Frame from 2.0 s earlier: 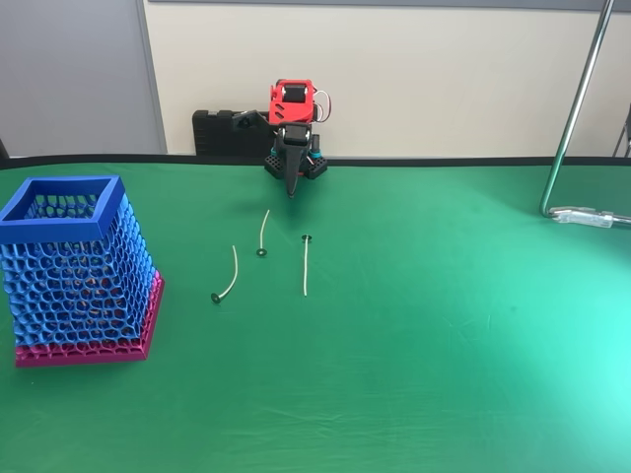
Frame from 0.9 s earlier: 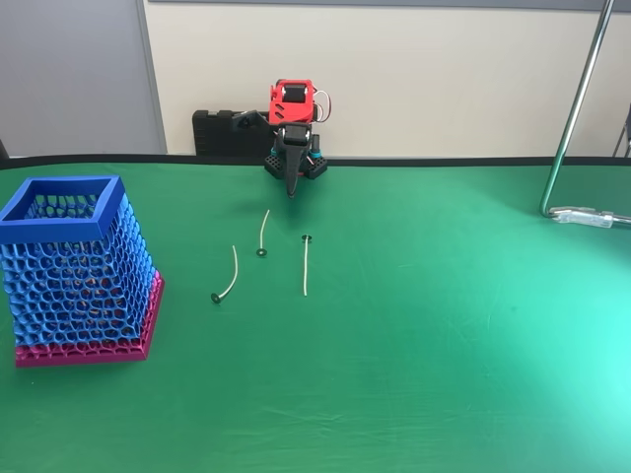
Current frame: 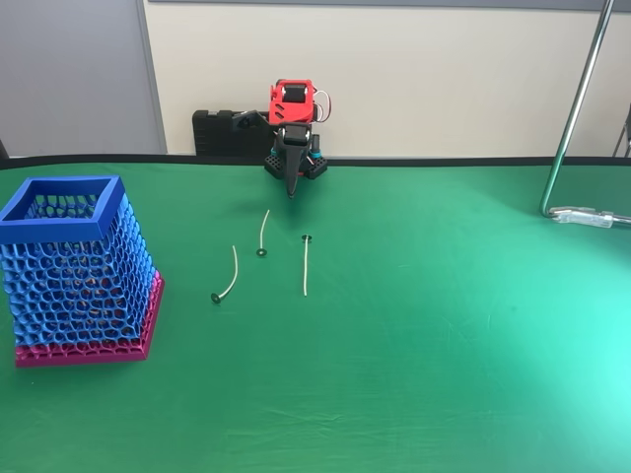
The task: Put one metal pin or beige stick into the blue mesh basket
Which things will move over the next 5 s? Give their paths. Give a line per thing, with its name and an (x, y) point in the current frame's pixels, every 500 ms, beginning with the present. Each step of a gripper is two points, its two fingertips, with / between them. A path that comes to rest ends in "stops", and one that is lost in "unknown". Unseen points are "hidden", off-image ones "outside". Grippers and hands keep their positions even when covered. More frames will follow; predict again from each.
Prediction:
gripper: (290, 198)/(290, 198) (290, 198)/(290, 198) (290, 196)/(290, 196) (297, 200)/(297, 200) (303, 201)/(303, 201) (308, 206)/(308, 207) (314, 216)/(314, 221) (315, 224)/(314, 230) (313, 228)/(312, 235) (309, 229)/(308, 236) (308, 232)/(307, 239)

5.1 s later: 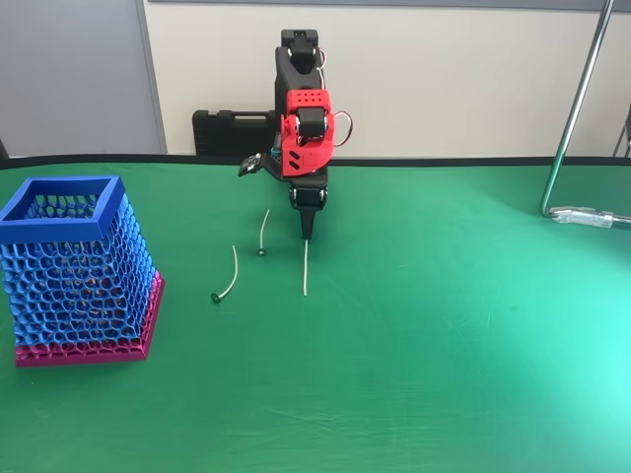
beige wick with metal base: (306, 264) (307, 237) (307, 216) (285, 150) (236, 73) (175, 39) (113, 48) (85, 58) (72, 83) (71, 96) (92, 212)
gripper: (308, 233)/(307, 240) (306, 233)/(306, 233) (307, 215)/(307, 215) (288, 174)/(288, 174) (239, 115)/(239, 115) (178, 82)/(178, 82) (114, 94)/(114, 94) (83, 110)/(83, 110) (62, 133)/(62, 133) (53, 145)/(52, 141) (47, 143)/(41, 119)

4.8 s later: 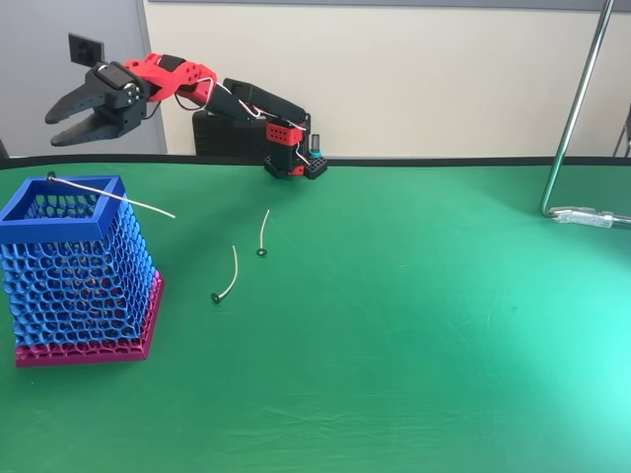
beige wick with metal base: (110, 195) (59, 244) stops
gripper: (47, 141)/(42, 119) (55, 140)/(46, 115) (135, 106)/(134, 101) (222, 123)/(222, 123) (275, 133)/(275, 133) (290, 159)/(290, 159) (291, 184)/(291, 184) (292, 193)/(292, 193) (294, 198)/(294, 198) stops

